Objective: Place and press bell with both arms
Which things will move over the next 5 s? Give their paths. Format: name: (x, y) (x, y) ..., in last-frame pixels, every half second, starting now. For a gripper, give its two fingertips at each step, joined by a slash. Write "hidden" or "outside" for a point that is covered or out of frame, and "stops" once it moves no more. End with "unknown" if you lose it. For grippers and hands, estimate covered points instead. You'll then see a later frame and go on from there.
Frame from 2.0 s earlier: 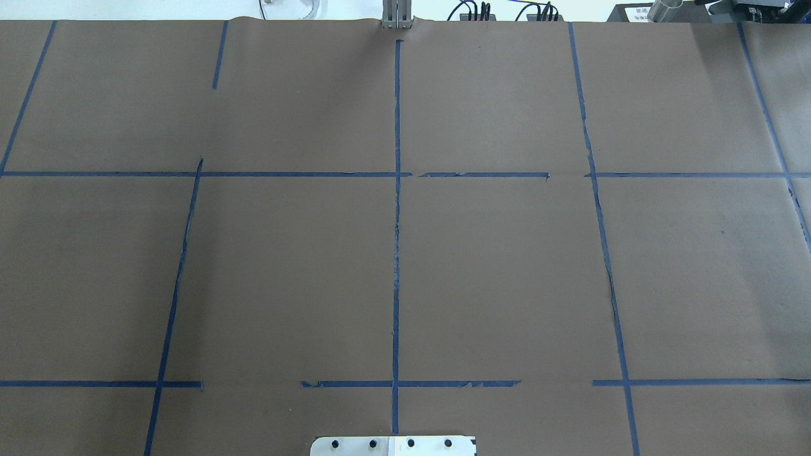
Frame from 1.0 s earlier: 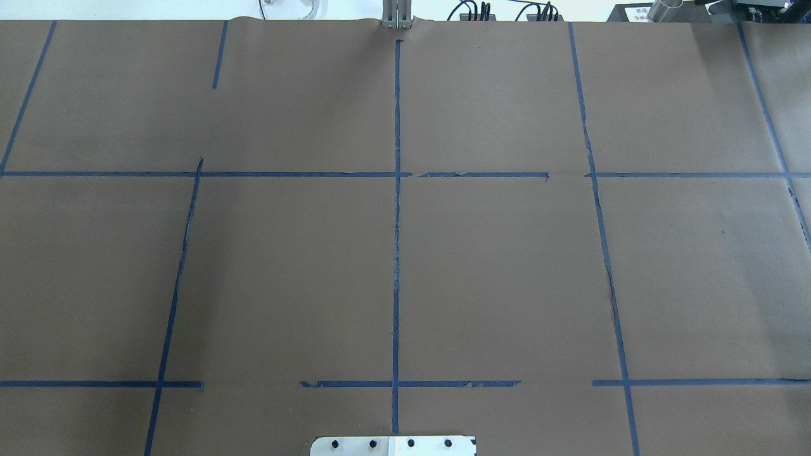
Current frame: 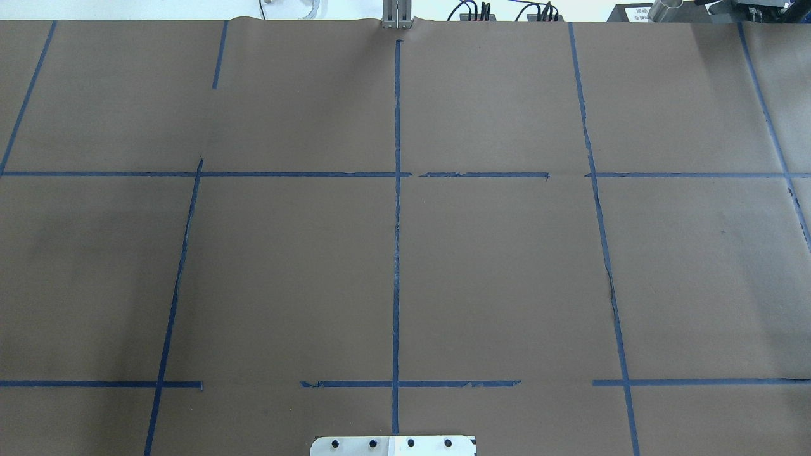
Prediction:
light blue bell: hidden hidden hidden hidden hidden hidden hidden hidden (127, 261) (232, 239) (337, 217)
robot's left gripper: outside outside outside outside outside outside outside (20, 296)/(51, 300) (120, 259)/(151, 258) (237, 241)/(270, 236) (331, 222)/(364, 213)

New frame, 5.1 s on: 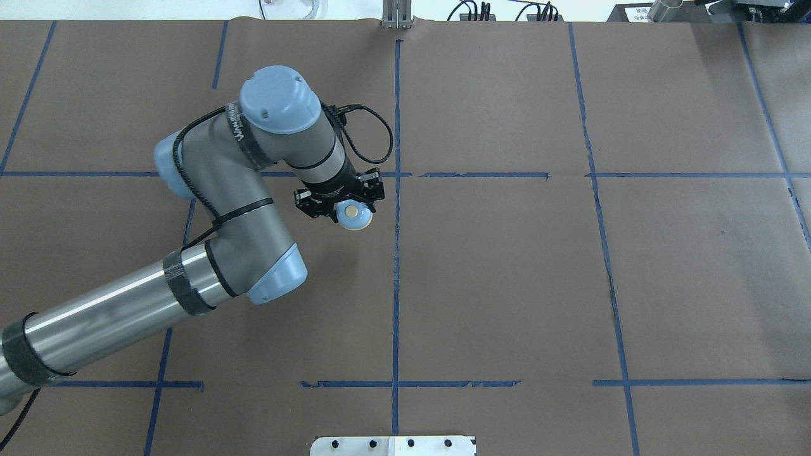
light blue bell: (354, 214) (391, 187) (394, 170) (398, 162) stops
robot's left gripper: (340, 217)/(373, 208) (380, 190)/(410, 181) (381, 174)/(410, 165) (377, 167)/(415, 155) (379, 160)/(421, 147) (363, 146)/(407, 134) (276, 159)/(325, 155) (100, 166)/(152, 172) outside outside outside
robot's right gripper: outside outside outside outside outside outside outside outside (786, 178)/outside (643, 168)/(686, 154) (505, 175)/(553, 165)

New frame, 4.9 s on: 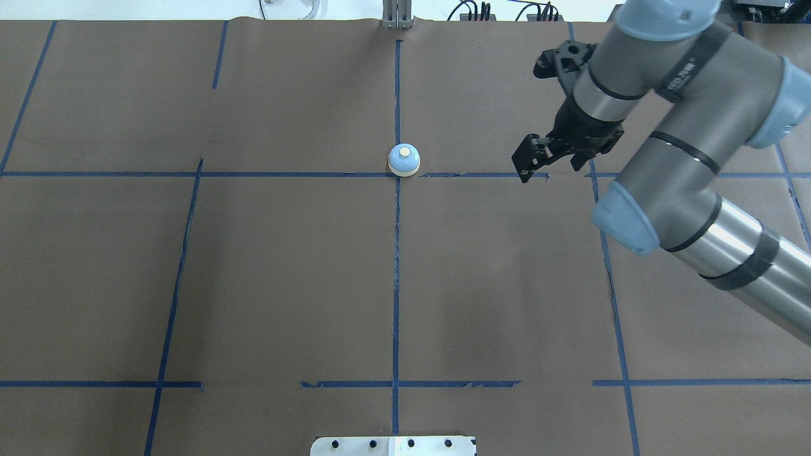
robot's right gripper: (522, 177)/(570, 166) (426, 154)/(458, 153) (410, 144)/(410, 144) (404, 145)/(404, 145) (402, 147)/(402, 147) (402, 147)/(402, 147) (401, 153)/(401, 153) (387, 141)/(387, 141) (389, 122)/(396, 122) (435, 102)/(475, 100) (567, 117)/(611, 105)

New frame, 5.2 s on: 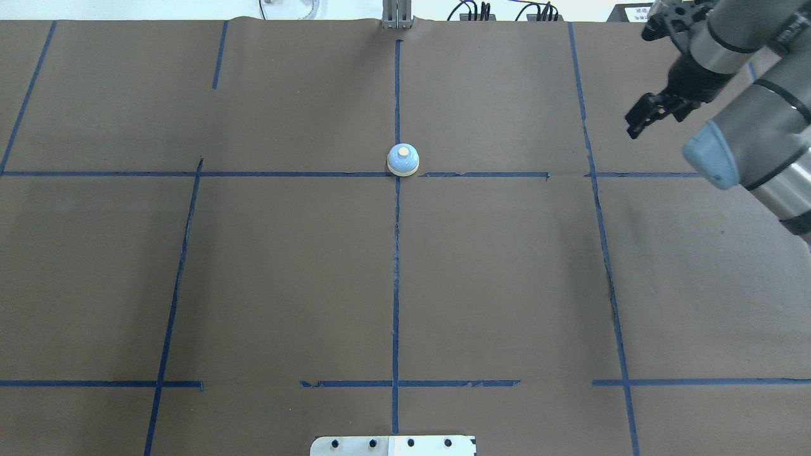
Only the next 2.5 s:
robot's right gripper: (632, 134)/(675, 118) (795, 163)/outside outside outside outside outside

